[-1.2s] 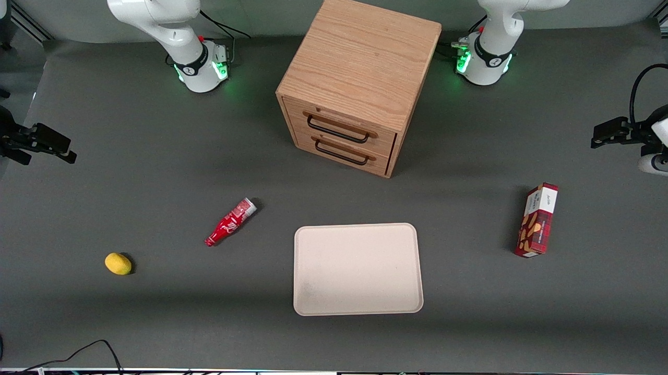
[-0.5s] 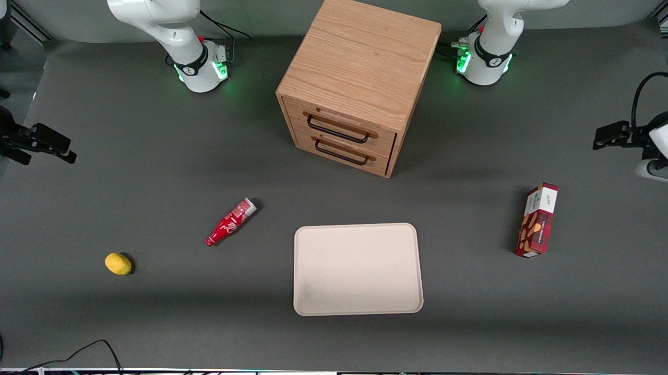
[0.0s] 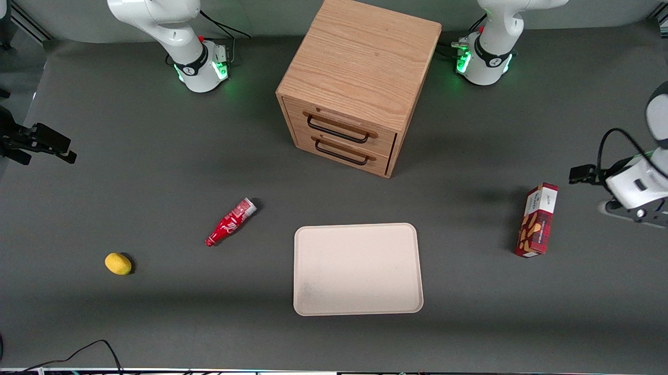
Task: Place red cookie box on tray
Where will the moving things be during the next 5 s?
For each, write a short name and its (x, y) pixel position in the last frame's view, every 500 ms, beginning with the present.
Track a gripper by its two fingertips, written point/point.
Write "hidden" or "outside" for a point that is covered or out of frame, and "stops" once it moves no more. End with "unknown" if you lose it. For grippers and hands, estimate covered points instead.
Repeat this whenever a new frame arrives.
red cookie box: (536, 220) (536, 220) (536, 220) (536, 220) (534, 220) (541, 213) (553, 200) (523, 205) (440, 240) (401, 265) (405, 268)
gripper: (571, 181)/(609, 190) (543, 210)/(576, 220) (526, 211)/(556, 220) (523, 212)/(551, 221) (530, 216)/(540, 219) (533, 213)/(543, 216) (560, 191)/(572, 195) (523, 197)/(536, 201) (423, 244)/(435, 245) (396, 260)/(406, 261) (400, 266)/(410, 267)

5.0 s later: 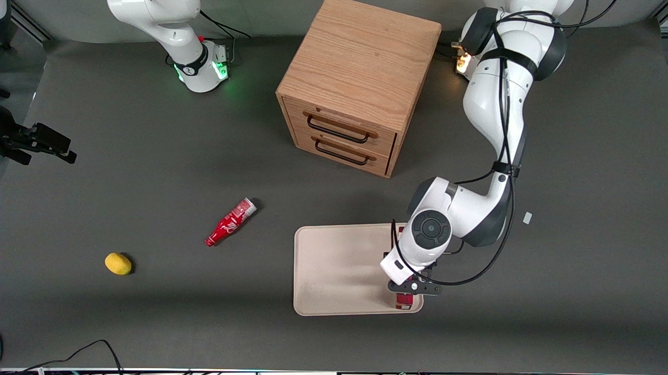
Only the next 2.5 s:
gripper: (400, 266)/(410, 266) (399, 269)/(417, 270) (393, 268)/(424, 270) (411, 249)/(446, 250) (465, 219)/(504, 223) (538, 176)/(580, 178)

